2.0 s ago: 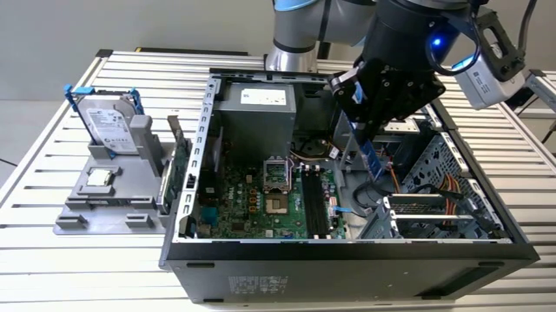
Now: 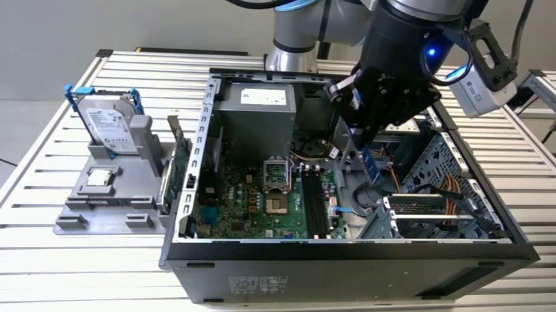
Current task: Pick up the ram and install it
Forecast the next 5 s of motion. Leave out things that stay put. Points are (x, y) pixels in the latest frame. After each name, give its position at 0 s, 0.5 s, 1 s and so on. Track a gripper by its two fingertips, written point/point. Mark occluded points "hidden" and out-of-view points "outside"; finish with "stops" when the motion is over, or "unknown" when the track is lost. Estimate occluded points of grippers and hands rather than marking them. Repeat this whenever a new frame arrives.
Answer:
blue RAM stick: (364, 154) (363, 157) (362, 160) (361, 162) (359, 165) (358, 167) (356, 170) (354, 172) (353, 174) stops
gripper: (361, 143)/(361, 143) (360, 145)/(360, 145) (359, 148)/(359, 148) (357, 152)/(357, 152) (357, 153)/(357, 153) (356, 155)/(356, 155) (355, 158)/(355, 158) (353, 160)/(353, 160) (352, 163)/(352, 163) stops

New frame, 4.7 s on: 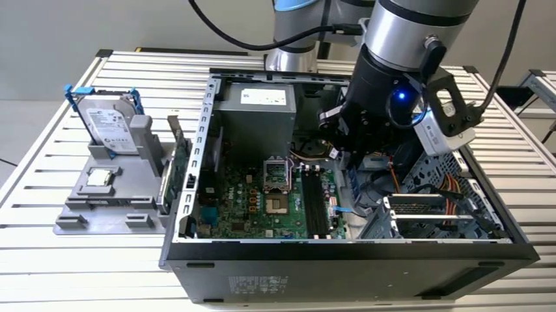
blue RAM stick: (351, 176) (349, 178) (348, 181) (345, 183) (343, 184) (341, 186) (339, 187) (337, 189) (335, 191) stops
gripper: (351, 165)/(351, 165) (350, 167)/(350, 167) (348, 170)/(348, 170) (346, 170)/(346, 170) (344, 171)/(344, 171) (341, 173)/(341, 173) (338, 176)/(338, 176) (337, 178)/(337, 178) stops

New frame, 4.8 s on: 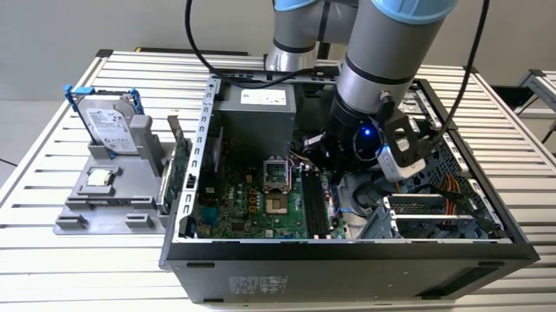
gripper: (334, 181)/(334, 181) (333, 181)/(333, 181) (333, 181)/(333, 181) (333, 183)/(333, 183) (332, 184)/(332, 184) (332, 186)/(332, 186) (331, 187)/(331, 187) (331, 188)/(331, 188) (330, 190)/(330, 190) stops

